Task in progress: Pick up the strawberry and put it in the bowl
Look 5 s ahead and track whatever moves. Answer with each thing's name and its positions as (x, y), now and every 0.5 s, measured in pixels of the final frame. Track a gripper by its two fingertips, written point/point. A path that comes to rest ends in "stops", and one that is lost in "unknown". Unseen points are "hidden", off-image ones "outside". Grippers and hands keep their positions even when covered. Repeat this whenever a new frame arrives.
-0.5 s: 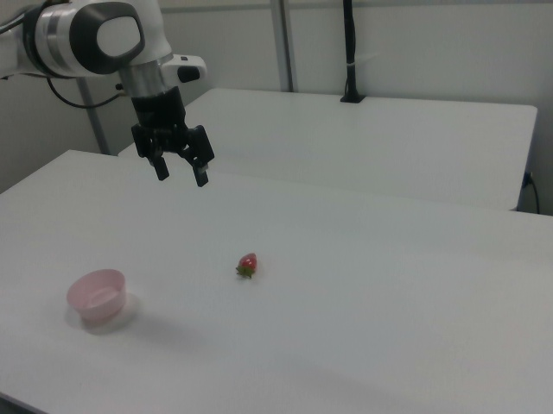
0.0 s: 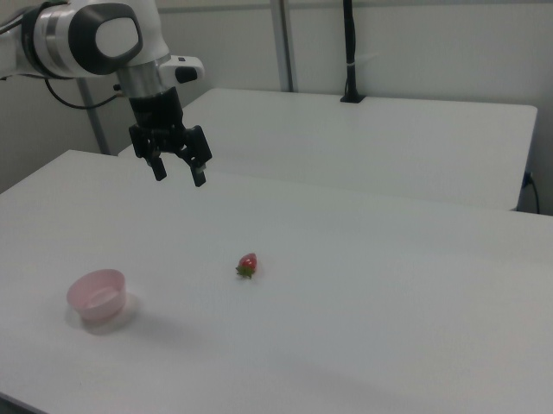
red strawberry: (247, 266) (247, 266) (247, 266) (248, 265) (249, 265) (246, 257) (233, 229) (220, 202) (157, 217) (114, 252) (109, 279)
gripper: (201, 184)/(165, 179) (201, 185)/(165, 180) (198, 205)/(160, 202) (224, 231)/(187, 229) (269, 258)/(234, 259) (271, 266)/(243, 268) (265, 265)/(249, 266) (260, 217)/(243, 218) (148, 219)/(129, 220) (121, 260)/(102, 262) (117, 268)/(85, 271)

